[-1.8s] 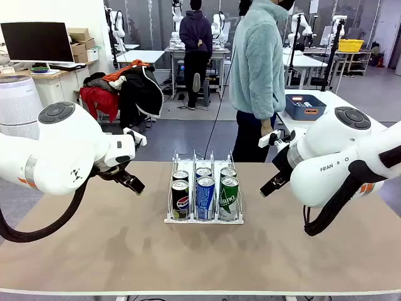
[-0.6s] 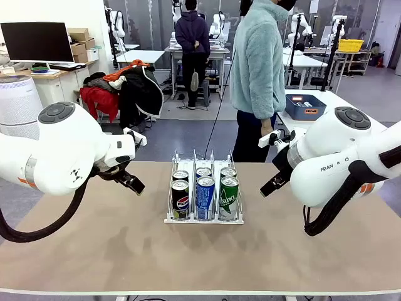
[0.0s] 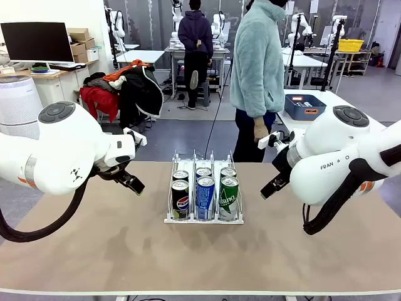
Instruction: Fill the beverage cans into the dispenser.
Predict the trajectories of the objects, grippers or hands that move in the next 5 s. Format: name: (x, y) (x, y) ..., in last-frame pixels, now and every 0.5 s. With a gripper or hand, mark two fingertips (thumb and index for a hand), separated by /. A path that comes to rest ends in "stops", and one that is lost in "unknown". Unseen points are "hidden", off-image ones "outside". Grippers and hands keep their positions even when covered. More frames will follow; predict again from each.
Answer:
robot's left gripper: (140, 194)/(121, 181) (134, 185)/(115, 173) (120, 151)/(105, 139) (107, 118)/(97, 107) (109, 119)/(98, 108) (104, 63)/(91, 57) (90, 17)/(75, 9) (92, 9)/(76, 0) (93, 2)/outside outside outside
robot's right gripper: (280, 185)/(262, 199) (278, 176)/(261, 185) (292, 143)/(278, 145) (305, 116)/(299, 118) (305, 118)/(298, 121) (325, 55)/(321, 62) outside outside outside outside outside

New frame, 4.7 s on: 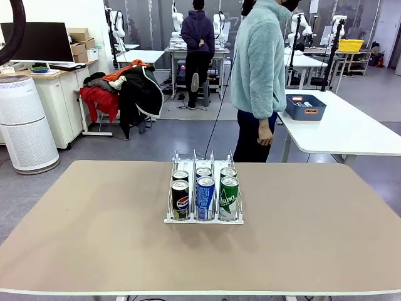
blue Pocari Sweat can: (306, 105) (306, 105) (306, 105) (306, 105) (306, 105) (306, 105) (306, 105) hidden hidden hidden (266, 102)
blue-gray plastic bin with orange handles: (305, 107) (305, 107) (305, 107) (305, 107) (305, 107) (305, 107) (305, 107) (303, 102) (302, 97) (293, 96) (272, 105)
black Pepsi can: (300, 105) (300, 105) (300, 105) (300, 105) (300, 105) (300, 105) (300, 105) hidden hidden hidden (275, 104)
hand on the left: (272, 139)/(269, 145) (272, 139)/(270, 145) (272, 139)/(270, 145) (272, 139)/(270, 145) (272, 139)/(270, 145) (276, 131)/(272, 136) (282, 117)/(276, 122) (287, 108)/(282, 115) (293, 99)/(288, 107) (281, 94)/(277, 103) (248, 99)/(246, 110)
hand on the right: outside outside outside outside outside outside outside outside outside (294, 83)/(301, 85) (288, 95)/(294, 98)

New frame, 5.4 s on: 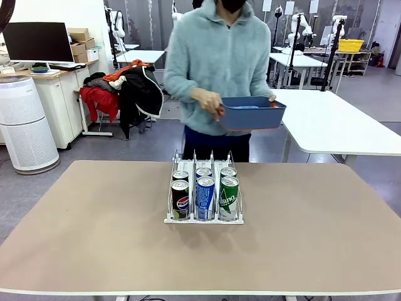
blue Pocari Sweat can: (244, 110) (205, 110) (192, 115) (189, 117) (191, 111) (194, 101) (162, 82) (121, 78) (119, 90) (121, 91) (123, 92)
blue-gray plastic bin with orange handles: (252, 114) (211, 116) (195, 120) (192, 122) (196, 117) (198, 113) (201, 111) (204, 111) (206, 108) (209, 105) (211, 106)
black Pepsi can: hidden hidden hidden hidden hidden (196, 110) hidden hidden hidden (202, 99) (205, 101)
hand on the left: (222, 103)/(220, 116) (175, 103)/(171, 114) (160, 108)/(154, 117) (156, 110)/(150, 120) (176, 96)/(171, 106) (190, 92)/(192, 100) (166, 80)/(156, 87) (133, 76)/(109, 87) (131, 85)/(108, 99) (132, 84)/(111, 99) (134, 85)/(113, 101)
hand on the right: (270, 99)/(276, 104) (237, 101)/(249, 109) (225, 105)/(237, 118) (222, 106)/(235, 121) (226, 101)/(238, 117) (229, 97)/(241, 113) (232, 95)/(243, 109) (234, 95)/(244, 107) (235, 92)/(246, 103) (239, 89)/(249, 101) (241, 91)/(252, 104)

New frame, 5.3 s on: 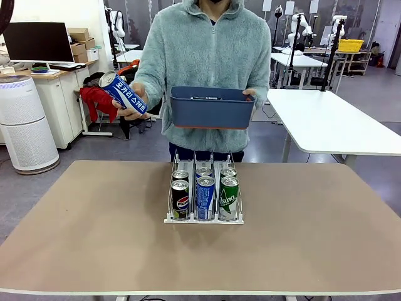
hand on the left: (135, 87)/(113, 102) (134, 86)/(112, 101) (134, 85)/(112, 99) (133, 83)/(112, 97) stops
robot's left gripper: outside (88, 30)/(70, 21) (104, 71)/(86, 62) (113, 77)/(97, 67) (114, 77)/(97, 67) (121, 84)/(105, 73) (125, 89)/(109, 78) (125, 88)/(109, 77) (121, 87)/(118, 84) stops

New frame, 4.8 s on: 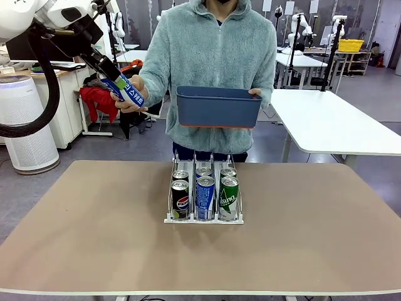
blue Pocari Sweat can: (122, 87) (122, 88) (122, 88) (122, 88) (122, 89) (122, 89) (123, 89) (123, 90) (135, 103) (152, 123) (166, 139)
hand on the left: (133, 80)/(112, 94) (133, 81)/(112, 95) (133, 81)/(112, 95) (133, 81)/(112, 96) (140, 83)/(129, 107) (157, 88)/(164, 126) (168, 88)/(171, 121) (179, 87)/(178, 116) stops
robot's left gripper: (124, 87)/(114, 81) (124, 88)/(115, 82) (124, 88)/(114, 81) (124, 88)/(114, 81) (124, 88)/(114, 81) (124, 88)/(114, 81) (124, 88)/(114, 81) (124, 88)/(114, 81) (140, 101)/(128, 95) (167, 128)/(152, 123) (173, 137)/(159, 131)

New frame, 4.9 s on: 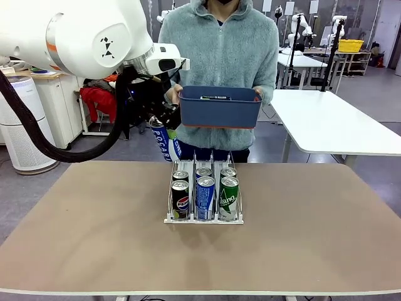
blue Pocari Sweat can: (165, 139) (168, 143) (184, 163) (198, 183) (200, 188) (203, 198) (203, 200) (201, 199) (203, 195) stops
robot's left gripper: (173, 137)/(159, 131) (175, 139)/(159, 133) (196, 160)/(178, 156) (211, 185)/(193, 179) (211, 184)/(193, 179) (217, 196)/(196, 193) (216, 198)/(196, 195) (212, 197)/(194, 191) (213, 193)/(197, 186) (211, 197)/(196, 189) (213, 194)/(198, 186)

